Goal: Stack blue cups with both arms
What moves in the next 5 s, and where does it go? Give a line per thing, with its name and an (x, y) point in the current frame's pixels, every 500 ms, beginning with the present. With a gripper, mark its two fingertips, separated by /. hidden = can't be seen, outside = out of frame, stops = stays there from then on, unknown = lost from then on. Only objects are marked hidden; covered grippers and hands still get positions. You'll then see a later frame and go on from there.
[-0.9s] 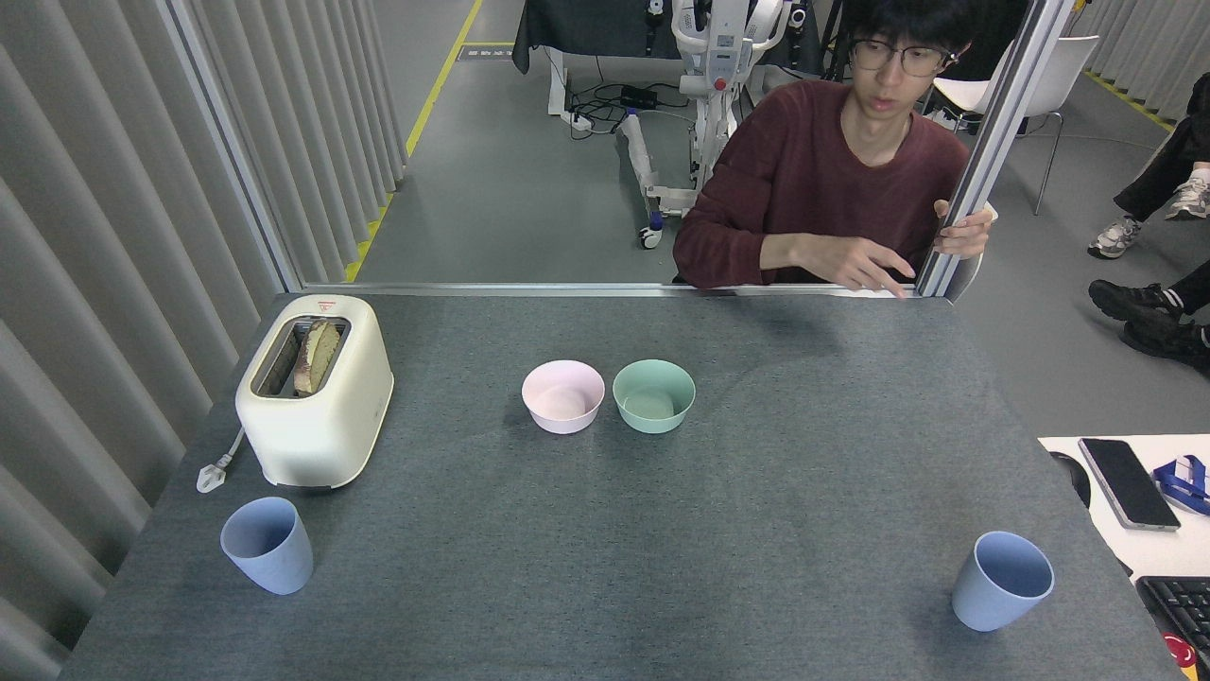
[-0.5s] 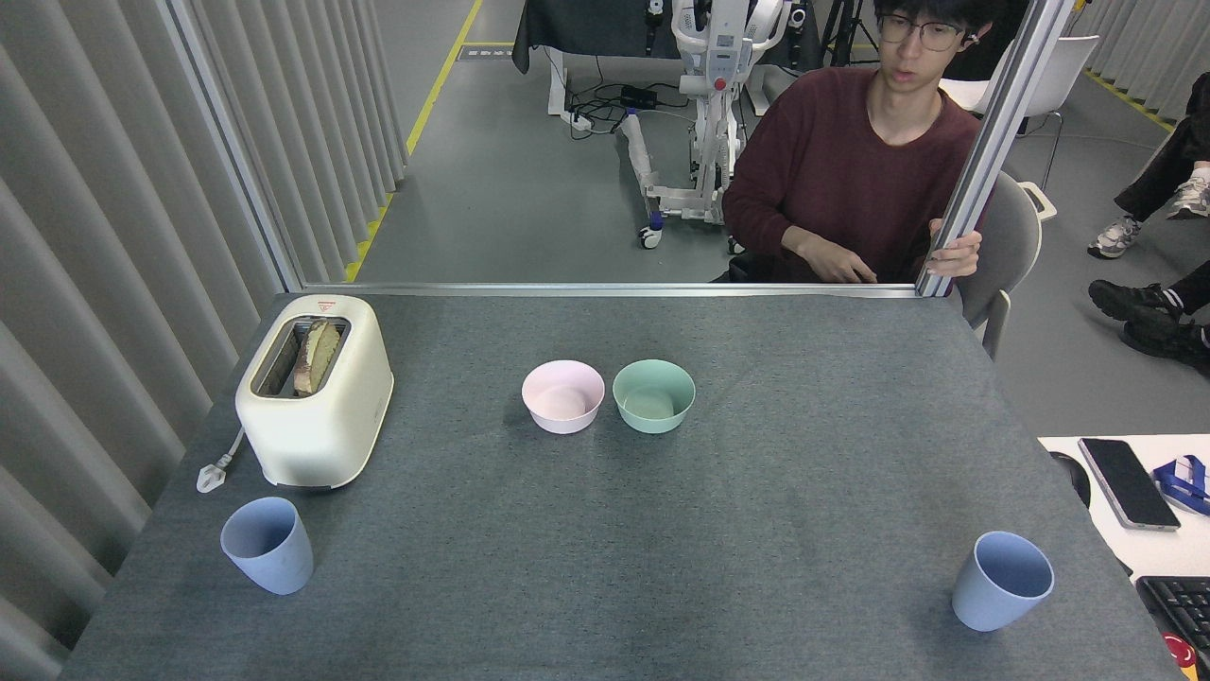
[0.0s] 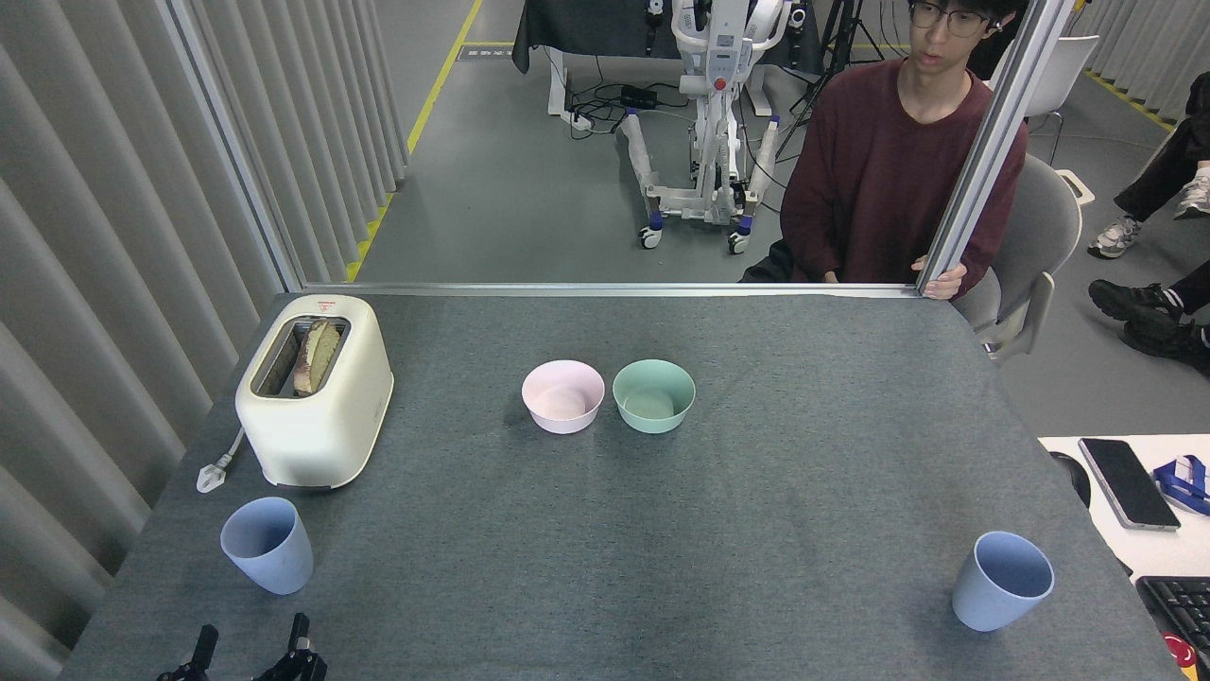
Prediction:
blue cup: (268, 545) (268, 545) (272, 539) (325, 536) (536, 559) (641, 618) (658, 632) stops
robot's left gripper: (227, 627)/(310, 618) (239, 579)/(318, 572) (257, 549)/(332, 540) (289, 522)/(327, 519) (527, 533)/(559, 553) (643, 614)/(700, 679) (629, 617)/outside (451, 622)/(518, 662) (276, 625)/(352, 627) (255, 637)/(332, 636) (254, 637)/(331, 636)
robot's right gripper: outside outside outside outside outside outside outside outside (1184, 631)/(1080, 615) (1124, 585)/(1030, 576) (1086, 540)/(1051, 537)

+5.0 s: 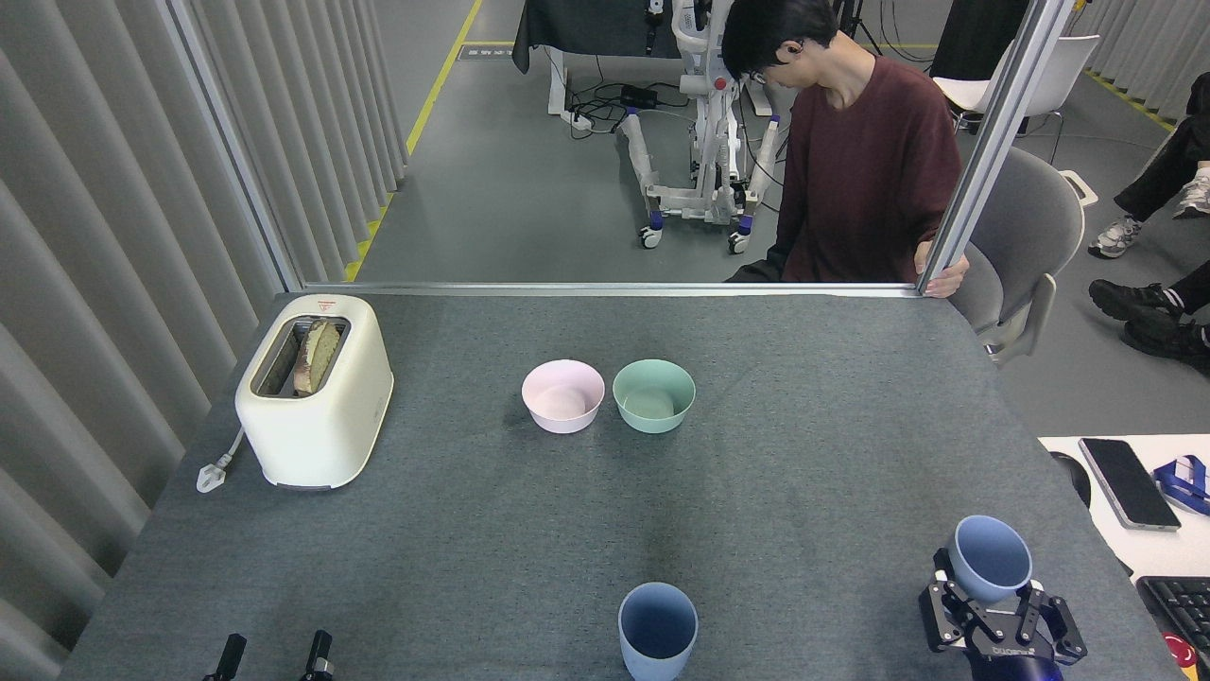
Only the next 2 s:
blue cup: (985, 564) (738, 554) (673, 601) (677, 614) (671, 605)
robot's right gripper: (1072, 534)/(1038, 532) (749, 543)/(722, 566) (714, 583)/(687, 607) (758, 568)/(686, 626) (879, 522)/(795, 556)

